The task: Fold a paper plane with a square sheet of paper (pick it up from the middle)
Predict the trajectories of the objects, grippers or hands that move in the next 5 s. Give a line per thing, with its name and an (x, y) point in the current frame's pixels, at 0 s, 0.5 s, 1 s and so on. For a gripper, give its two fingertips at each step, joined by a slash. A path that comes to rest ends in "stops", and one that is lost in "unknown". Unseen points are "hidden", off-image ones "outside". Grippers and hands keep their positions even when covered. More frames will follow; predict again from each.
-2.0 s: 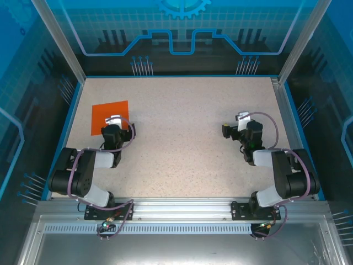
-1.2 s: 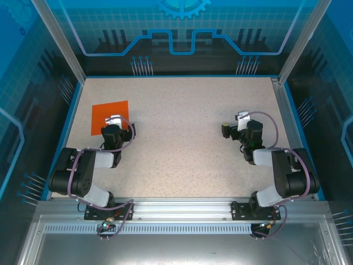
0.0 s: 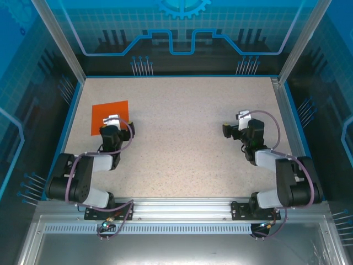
orange square paper sheet: (110, 118) (110, 118) (111, 118) (112, 118) (126, 119) (156, 126) (159, 129) (159, 129) (171, 133) (193, 139) (193, 139)
robot's left gripper: (109, 125)/(128, 123) (98, 112)/(115, 103) (111, 121)/(124, 110) (116, 122)/(128, 110) (134, 127)/(145, 115) (164, 135)/(175, 123) (143, 130)/(156, 118) (122, 139)/(135, 127) (125, 134)/(139, 124) (136, 136)/(148, 126) (138, 137)/(149, 128)
robot's right gripper: (226, 124)/(245, 120) (229, 115)/(247, 118) (211, 120)/(225, 124) (206, 121)/(221, 125) (210, 125)/(226, 130) (213, 128)/(228, 134) (192, 127)/(204, 131) (157, 124)/(169, 127) (171, 137)/(183, 139) (192, 145)/(205, 145) (180, 144)/(194, 143)

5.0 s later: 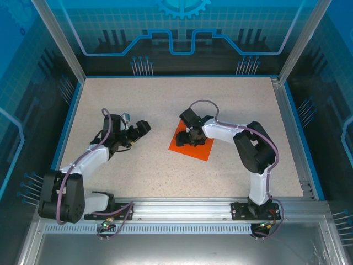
orange square paper sheet: (193, 139) (195, 144) (197, 146) (197, 148) (197, 150) stops
robot's left gripper: (138, 137)/(149, 128) (142, 139)/(154, 131) (143, 139)/(156, 132) (144, 138)/(156, 131) (146, 139)/(159, 132) (151, 142)/(164, 136) (154, 143)/(167, 136) (156, 143)/(169, 137) stops
robot's right gripper: (180, 144)/(194, 143) (183, 151)/(195, 146) (184, 155)/(197, 149) (179, 153)/(191, 150) (183, 162)/(194, 156) (183, 148)/(201, 144) (187, 150)/(206, 147) (189, 154)/(207, 150) (188, 153)/(207, 149) stops

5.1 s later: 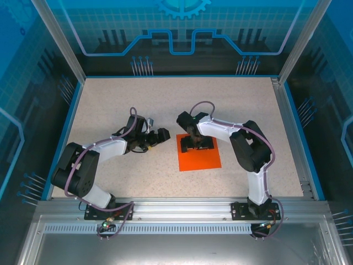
orange square paper sheet: (198, 151) (198, 151) (198, 151) (198, 151) (198, 151) (197, 151) (192, 147) (186, 143) (185, 145) (188, 147) (191, 148)
robot's left gripper: (156, 144)/(169, 137) (156, 144)/(169, 137) (157, 144)/(170, 138) (157, 145)/(170, 139) (157, 146)/(170, 139) (158, 144)/(171, 138) (157, 144)/(171, 138) (157, 145)/(170, 138) (160, 143)/(173, 137) (167, 144)/(179, 139) (175, 148)/(185, 143)
robot's right gripper: (188, 151)/(207, 149) (187, 152)/(206, 150) (187, 150)/(205, 148) (189, 153)/(207, 151) (189, 153)/(206, 151) (189, 152)/(205, 151) (195, 151)/(202, 151) (187, 145)/(191, 145) (184, 145)/(189, 147) (188, 146)/(198, 149) (194, 146)/(205, 151)

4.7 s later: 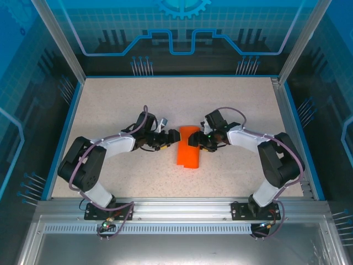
orange square paper sheet: (189, 147) (193, 148) (195, 148) stops
robot's left gripper: (170, 145)/(181, 140) (181, 148)/(188, 144) (185, 149)/(191, 146) (190, 147)/(191, 147) (191, 147)/(191, 147) (190, 148)/(191, 148) (183, 148)/(189, 145) (174, 143)/(181, 140) stops
robot's right gripper: (190, 145)/(200, 148) (195, 148)/(206, 153) (197, 147)/(207, 152) (197, 146)/(209, 152) (202, 144)/(213, 149) (200, 148)/(208, 152) (200, 149)/(208, 153) (201, 149)/(211, 152) stops

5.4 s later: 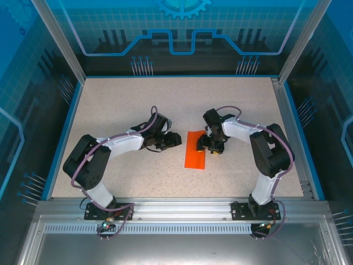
robot's left gripper: (173, 145)/(180, 143) (175, 146)/(180, 145) (182, 144)/(182, 144) (189, 146)/(189, 146) (190, 150)/(190, 150) stops
robot's right gripper: (200, 151)/(212, 153) (200, 151)/(212, 153) (200, 151)/(212, 153) (200, 151)/(212, 153) (200, 151)/(212, 153) (200, 148)/(211, 150) (198, 148)/(198, 148) (202, 153)/(202, 153) (202, 153)/(202, 153) (201, 157)/(201, 157) (199, 156)/(200, 156)

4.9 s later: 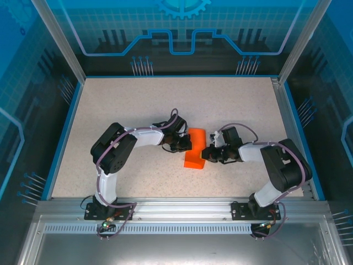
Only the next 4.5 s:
robot's right gripper: (200, 157)/(201, 157) (201, 161)/(201, 161) (200, 161)/(200, 161) (200, 164)/(201, 164) (201, 168)/(201, 168) (201, 166)/(202, 166) (203, 168)/(203, 168) (203, 150)/(203, 150) (203, 149)/(203, 149) (203, 144)/(203, 144)

